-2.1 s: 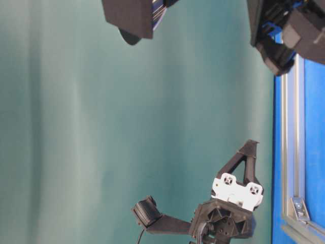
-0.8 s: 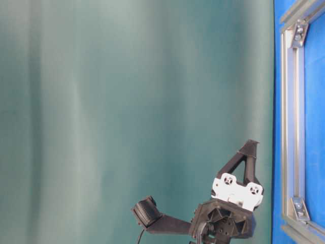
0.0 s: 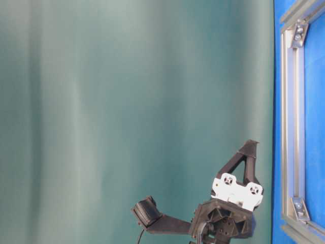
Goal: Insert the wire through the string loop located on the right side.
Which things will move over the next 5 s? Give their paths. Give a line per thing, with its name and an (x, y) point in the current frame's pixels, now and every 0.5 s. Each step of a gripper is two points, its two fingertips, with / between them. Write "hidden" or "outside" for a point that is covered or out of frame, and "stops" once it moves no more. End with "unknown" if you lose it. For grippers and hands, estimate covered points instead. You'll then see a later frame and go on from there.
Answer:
left gripper: (253, 141)/(252, 141) (253, 141)/(252, 141) (253, 141)/(252, 141) (253, 141)/(252, 141) (253, 141)/(252, 141) (253, 141)/(252, 141) (253, 141)/(252, 141) (253, 141)/(252, 141) (255, 139)/(254, 140) (266, 134)/(265, 135) (296, 125)/(294, 125)

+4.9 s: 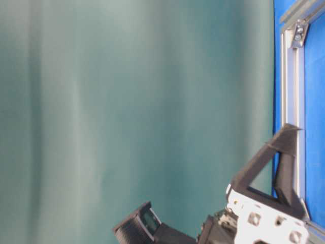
left gripper: (293, 126)/(290, 127) (305, 121)/(302, 122) (305, 35)/(302, 37) outside outside outside outside outside outside outside outside

